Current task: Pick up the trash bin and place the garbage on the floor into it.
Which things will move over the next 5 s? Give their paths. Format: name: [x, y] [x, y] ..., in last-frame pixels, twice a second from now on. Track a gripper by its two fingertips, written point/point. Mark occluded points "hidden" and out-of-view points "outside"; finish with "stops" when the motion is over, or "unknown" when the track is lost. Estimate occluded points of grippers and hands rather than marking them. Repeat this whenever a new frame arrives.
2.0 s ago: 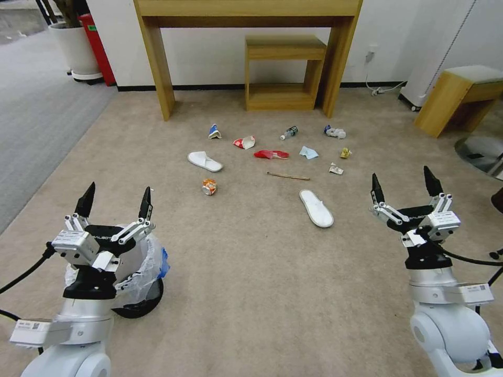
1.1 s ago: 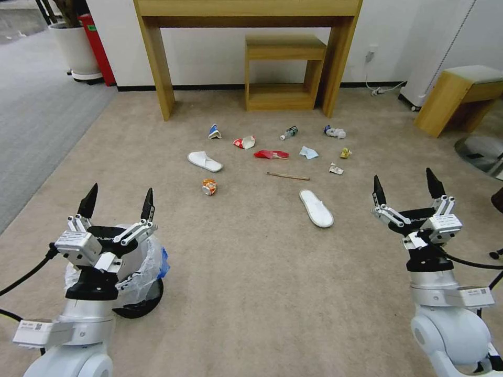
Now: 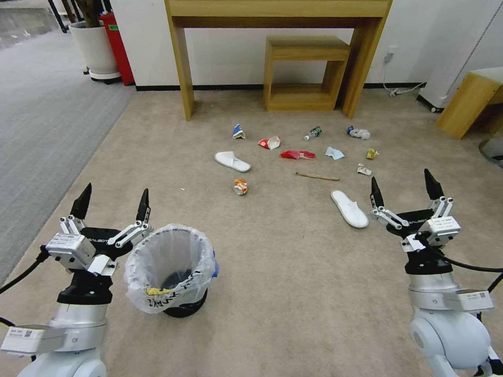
black trash bin with plastic liner: [171, 270] [167, 271] [166, 273] [161, 299] [156, 319] stops
crumpled orange snack bag: [240, 187] [238, 187] [238, 188] [238, 199] [238, 207] stops
robot's left gripper: [94, 190]/[149, 193] [91, 190]/[146, 193] [94, 192]/[150, 196] [96, 192]/[151, 195] [95, 190]/[150, 194] [93, 192]/[147, 195] [75, 219]/[125, 217] [78, 272]/[120, 264] [81, 302]/[125, 290] [88, 315]/[130, 301] [87, 319]/[126, 306]
robot's right gripper: [427, 172]/[374, 181] [429, 171]/[375, 180] [422, 176]/[370, 187] [419, 174]/[366, 186] [429, 171]/[374, 180] [421, 173]/[368, 183] [420, 180]/[369, 189] [421, 182]/[370, 191] [419, 187]/[370, 195] stops

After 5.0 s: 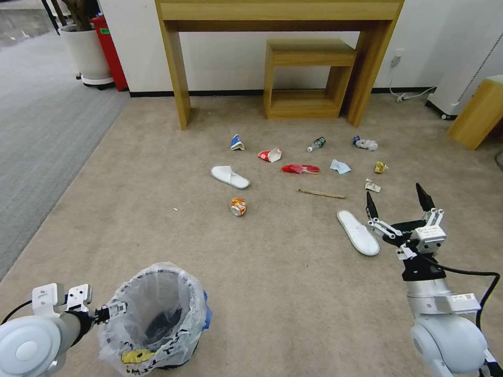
black trash bin with plastic liner: [154, 319] [154, 319] [154, 319] [155, 319] [158, 315] [163, 305] [164, 278] [155, 287] [152, 283] stops
robot's left gripper: [87, 319]/[126, 306] [93, 327]/[131, 314] [100, 328]/[135, 316] [107, 327]/[127, 321] [122, 316]/[123, 316] [125, 310]/[126, 310] [123, 274]/[124, 274] [111, 278]/[112, 278] [107, 274]/[108, 274] [111, 275]/[111, 275] [112, 274]/[112, 273]
robot's right gripper: [417, 187]/[368, 195] [419, 185]/[369, 194] [420, 187]/[370, 196] [423, 187]/[373, 195] [425, 186]/[374, 193] [426, 185]/[375, 193] [427, 183]/[376, 190] [431, 182]/[379, 188] [435, 178]/[383, 183] [431, 178]/[381, 181] [415, 183]/[367, 190]

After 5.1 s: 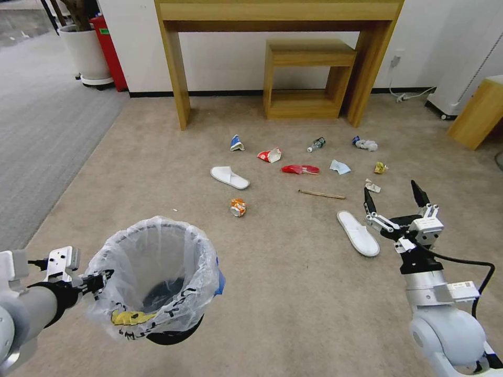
black trash bin with plastic liner: [154, 280] [154, 280] [154, 281] [152, 282] [156, 288] [152, 295] [142, 276] [134, 269] [132, 273] [133, 279] [135, 283]
crumpled orange snack bag: [238, 207] [237, 225] [235, 263] [233, 306] stops
robot's left gripper: [111, 274]/[112, 273] [111, 273]/[111, 273] [110, 274]/[111, 274] [110, 276]/[111, 276] [114, 283]/[115, 283] [116, 293]/[117, 293] [91, 277]/[92, 277] [90, 264]/[91, 264] [88, 269]/[89, 269] [89, 273]/[90, 273] [92, 277]/[93, 277]
robot's right gripper: [413, 183]/[366, 191] [408, 185]/[361, 194] [406, 185]/[359, 195] [409, 184]/[361, 195] [415, 190]/[368, 199] [403, 206]/[361, 211] [329, 268]/[298, 266] [306, 257]/[276, 253] [270, 282]/[242, 275] [264, 292]/[235, 285] [260, 300]/[232, 293]

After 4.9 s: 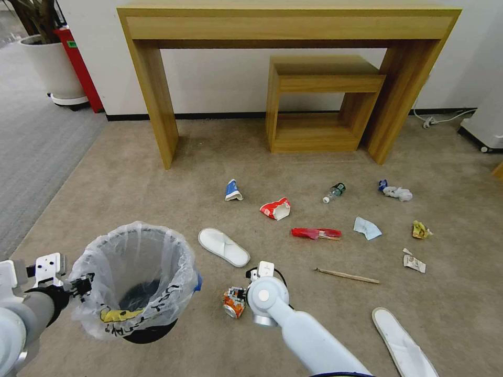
crumpled orange snack bag: [233, 303] [233, 303] [233, 303] [233, 303] [233, 303] [233, 303] [233, 304] [233, 307] [233, 309] [230, 311] [228, 312]
robot's right gripper: [262, 299]/[233, 292] [252, 300]/[224, 294] [255, 296]/[228, 292] [254, 296]/[227, 291] [252, 298]/[225, 294] [252, 303]/[225, 299] [254, 307]/[227, 303] [252, 307]/[227, 304] [249, 303]/[239, 301] [245, 301]/[244, 301] [250, 300]/[238, 298]

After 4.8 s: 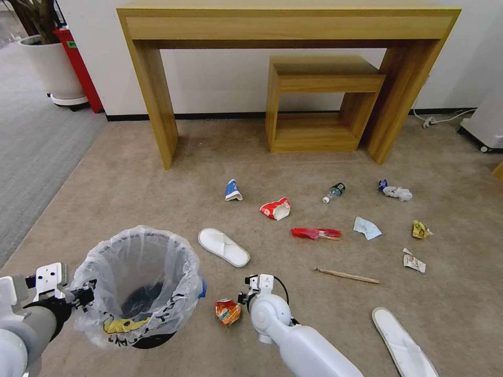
black trash bin with plastic liner: [138, 287] [137, 289] [136, 291] [137, 294] [137, 296] [136, 297] [136, 298] [135, 298] [134, 296] [138, 298] [145, 301]
crumpled orange snack bag: [228, 312] [227, 312] [227, 313] [226, 313] [226, 313] [226, 313] [226, 313] [231, 313] [238, 311] [251, 264] [251, 213]
robot's left gripper: [94, 283]/[95, 283] [92, 284]/[93, 284] [93, 287]/[94, 287] [93, 290]/[94, 290] [93, 292]/[94, 291] [92, 292]/[93, 292] [92, 293]/[93, 293] [91, 295]/[92, 294] [91, 293]/[91, 293] [92, 293]/[93, 293] [100, 298]/[101, 297]
robot's right gripper: [247, 294]/[242, 293] [248, 310]/[226, 305] [251, 316]/[223, 311] [246, 317]/[218, 313] [246, 316]/[218, 311] [246, 315]/[219, 311] [247, 314]/[221, 311] [241, 315]/[225, 313] [238, 312]/[232, 311] [250, 280]/[245, 279] [254, 202]/[249, 201]

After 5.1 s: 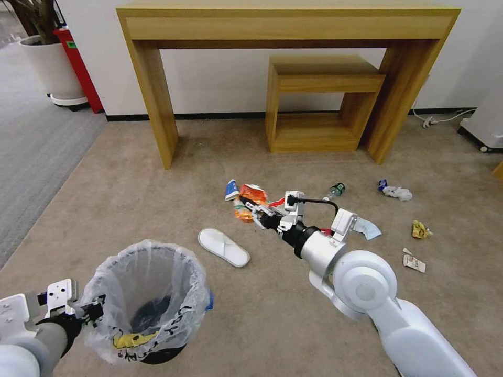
black trash bin with plastic liner: [146, 302] [142, 303] [137, 305] [135, 307] [134, 309] [136, 309] [142, 306] [144, 301] [143, 287] [142, 293] [133, 302]
crumpled orange snack bag: [251, 203] [205, 229] [160, 254] [140, 285] [149, 333] [151, 330] [157, 326] [160, 321] [159, 306] [159, 314] [149, 323]
robot's left gripper: [103, 299]/[104, 298] [101, 302]/[101, 302] [95, 304]/[96, 304] [92, 305]/[93, 305] [90, 309]/[90, 308] [90, 309]/[91, 309] [99, 305]/[99, 304] [100, 299]/[101, 299] [101, 288]/[102, 288] [98, 290]/[99, 289] [89, 301]/[90, 300]
robot's right gripper: [247, 199]/[242, 199] [172, 224]/[166, 224] [140, 253]/[133, 254] [141, 272]/[126, 274] [157, 271]/[122, 276] [209, 223]/[178, 219] [310, 249]/[281, 244] [343, 205]/[311, 201] [385, 162]/[341, 171] [369, 181]/[331, 185] [363, 188]/[326, 192]

